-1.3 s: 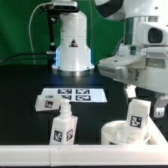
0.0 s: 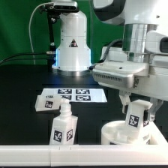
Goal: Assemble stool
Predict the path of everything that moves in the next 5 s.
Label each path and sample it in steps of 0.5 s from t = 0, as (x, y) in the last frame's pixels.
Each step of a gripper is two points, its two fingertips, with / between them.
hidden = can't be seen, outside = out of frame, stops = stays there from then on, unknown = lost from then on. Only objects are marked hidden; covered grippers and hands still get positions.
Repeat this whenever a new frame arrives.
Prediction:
white stool leg with tags: (136, 122) (140, 122) (143, 122) (147, 122) (144, 122) (141, 122) (140, 122) (142, 121) (135, 120) (138, 120) (138, 120)
gripper: (146, 119)/(131, 115) (143, 119)/(139, 114) (143, 118)/(145, 113) (139, 118)/(153, 115) (136, 117)/(153, 116) (134, 117)/(151, 118) (138, 116)/(148, 119) (145, 115)/(147, 119) (154, 114)/(148, 119) (149, 102)/(158, 111) (141, 101)/(163, 106)

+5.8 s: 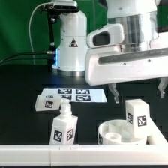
white stool leg with tags: (138, 120) (138, 120) (139, 120) (142, 120) (145, 120) (146, 120) (146, 123) stops
round white stool seat: (123, 135) (123, 135) (124, 135) (127, 136) (127, 135) (127, 134) (125, 135) stops
gripper: (123, 101)/(156, 98) (122, 115)/(150, 110) (129, 114)/(145, 112) (134, 112)/(151, 112) (136, 111)/(151, 113) (149, 110)/(151, 114) (148, 109)/(149, 116) (138, 103)/(160, 107) (135, 103)/outside (133, 105)/(166, 101) (136, 107)/(159, 100)

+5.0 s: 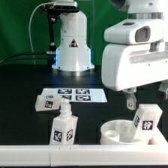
white stool leg with tags: (145, 123) (145, 123) (143, 124) (138, 124) (133, 124) (135, 126) (129, 126) (121, 126) (114, 126) (112, 126) (112, 126)
gripper: (136, 107)/(159, 100) (146, 116)/(150, 106) (148, 123)/(141, 111) (143, 120)/(143, 114) (128, 120)/(135, 115) (125, 121)/(139, 118) (123, 118)/(141, 120) (115, 117)/(130, 123) (111, 116)/(122, 123) (109, 112)/(128, 126) (108, 102)/(129, 113)

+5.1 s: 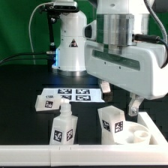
white stool leg with tags: (64, 129) (64, 129) (64, 129) (64, 129) (64, 129) (64, 129) (64, 129) (64, 129) (62, 123) (61, 117) (70, 118)
gripper: (108, 102)/(130, 113) (80, 92)/(106, 100) (65, 99)/(95, 105) (45, 101)/(74, 108) (44, 100)/(71, 108) (53, 105)/(79, 115) (50, 108)/(76, 118) (46, 119)/(71, 130) (50, 123)/(66, 131) (50, 107)/(64, 112) (61, 106)/(75, 110)

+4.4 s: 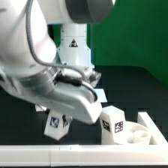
white stool leg with tags: (60, 117) (68, 118) (77, 119) (83, 117) (85, 113) (86, 109) stops
gripper: (52, 111)/(65, 115) (57, 103)/(71, 107) (76, 117)/(89, 119) (77, 117)/(90, 119) (82, 109)/(93, 111) (81, 106)/(96, 109) (73, 102)/(96, 107) (68, 105)/(92, 110) (63, 99)/(87, 100) (65, 100)/(88, 105) (72, 103)/(94, 109)

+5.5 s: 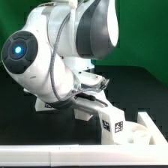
white stool leg with tags: (86, 109) (82, 109) (79, 107) (92, 95) (109, 81) (127, 82) (153, 83) (150, 95) (145, 94) (139, 94) (133, 97)
gripper: (70, 105)/(91, 112) (70, 104)/(88, 111) (73, 105)/(83, 109) (81, 88)/(93, 92) (102, 76)/(117, 78) (119, 80)/(136, 81) (146, 79)/(163, 78) (136, 95)/(152, 95) (137, 95)/(153, 96) (130, 92)/(146, 93) (128, 96)/(145, 95)

